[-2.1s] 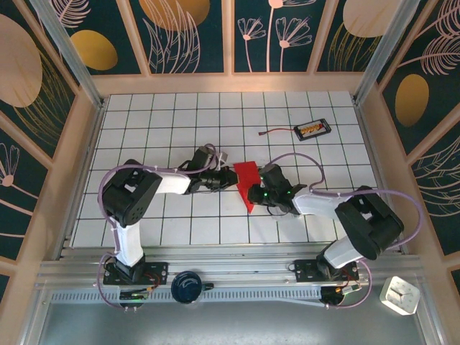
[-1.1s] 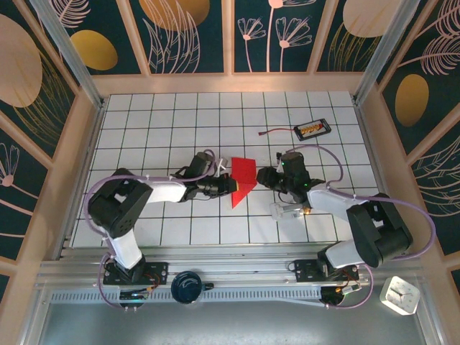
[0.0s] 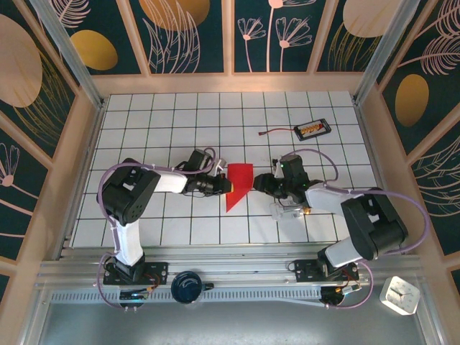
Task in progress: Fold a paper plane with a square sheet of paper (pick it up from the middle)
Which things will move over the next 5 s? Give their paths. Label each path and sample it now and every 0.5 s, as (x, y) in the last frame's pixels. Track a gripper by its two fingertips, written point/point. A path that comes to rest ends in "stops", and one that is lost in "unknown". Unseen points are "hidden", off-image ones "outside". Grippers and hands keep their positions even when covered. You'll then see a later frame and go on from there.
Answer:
robot's left gripper: (232, 190)/(232, 190) (231, 192)/(231, 192) (226, 190)/(231, 190) (228, 194)/(237, 199) (225, 194)/(235, 200) (227, 193)/(233, 197) (224, 192)/(233, 198) (221, 194)/(231, 202) (223, 196)/(228, 200) (225, 196)/(227, 198) (228, 198)/(228, 198)
robot's right gripper: (254, 184)/(262, 187) (248, 190)/(250, 191) (244, 187)/(244, 187) (241, 190)/(241, 190) (240, 190)/(240, 191) (239, 191)/(240, 191) (239, 190)/(239, 190) (239, 189)/(239, 189) (238, 189)/(238, 189) (238, 189)/(239, 189) (242, 182)/(245, 187)

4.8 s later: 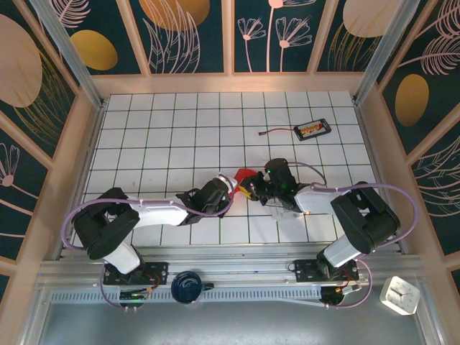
folded red paper: (237, 187) (238, 188) (239, 188) (239, 188) (239, 188) (239, 188) (242, 188) (244, 186) (245, 188) (247, 189) (248, 192)
robot's left gripper: (226, 197)/(226, 197) (231, 199)/(231, 199) (232, 200)/(232, 200) (232, 200)/(232, 200) (231, 200)/(231, 200) (231, 200)/(231, 200) (233, 200)/(233, 200) (234, 201)/(234, 201) (236, 203)/(236, 203) (241, 203)/(241, 203) (242, 208)/(242, 208)
robot's right gripper: (240, 186)/(241, 189) (244, 177)/(249, 183) (255, 176)/(264, 181) (256, 176)/(264, 184) (254, 174)/(258, 178) (256, 173)/(256, 173) (257, 173)/(257, 173) (258, 172)/(258, 172) (258, 170)/(260, 172) (266, 160)/(271, 163) (267, 166)/(272, 169)

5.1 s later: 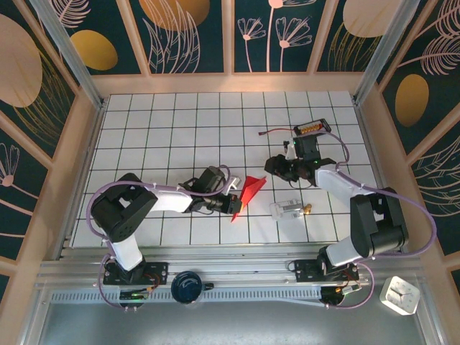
robot's right gripper: (265, 168)/(272, 171) (260, 172)/(266, 174) (253, 177)/(259, 178) (252, 179)/(258, 180) (246, 187)/(249, 187) (244, 190)/(247, 190) stops

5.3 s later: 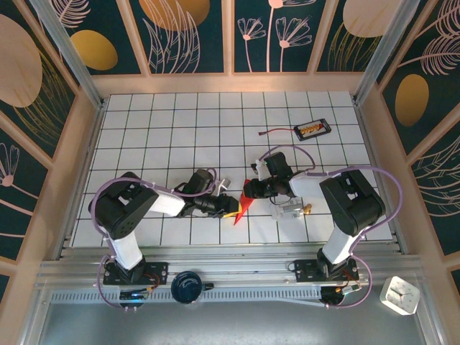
robot's left gripper: (237, 212)/(241, 210) (235, 215)/(242, 214) (236, 216)/(240, 215) (236, 216)/(240, 215) (242, 213)/(243, 214) (245, 216)/(246, 217) (242, 216)/(243, 216) (243, 218)/(243, 218) (243, 218)/(243, 218) stops

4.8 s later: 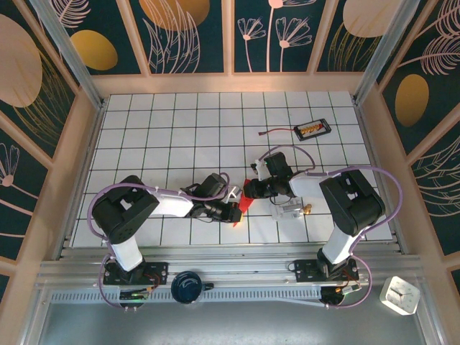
robot's left gripper: (241, 220)/(241, 220) (239, 223)/(239, 223) (238, 225)/(238, 225) (232, 233)/(232, 233) (241, 219)/(241, 219) (238, 222)/(238, 222) stops
robot's right gripper: (244, 193)/(248, 193) (244, 193)/(248, 193) (244, 194)/(247, 194) (244, 194)/(247, 194) (244, 194)/(247, 194) (244, 194)/(247, 194) (244, 194)/(247, 194) (243, 189)/(247, 189) (241, 185)/(246, 185) (244, 193)/(248, 194) (238, 212)/(239, 212)

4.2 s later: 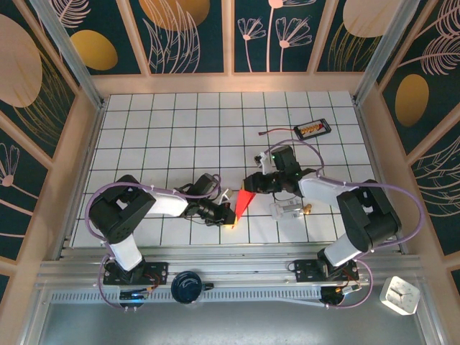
robot's left gripper: (235, 224)/(235, 224) (235, 224)/(235, 224) (235, 224)/(235, 224) (235, 224)/(235, 224) (235, 224)/(235, 224) (235, 224)/(235, 224) (238, 217)/(238, 217) (240, 213)/(240, 213) (240, 214)/(240, 214) stops
robot's right gripper: (243, 187)/(247, 187) (242, 207)/(244, 207) (237, 213)/(238, 213) (237, 215)/(238, 215) (237, 215)/(238, 215) (241, 207)/(241, 207) stops

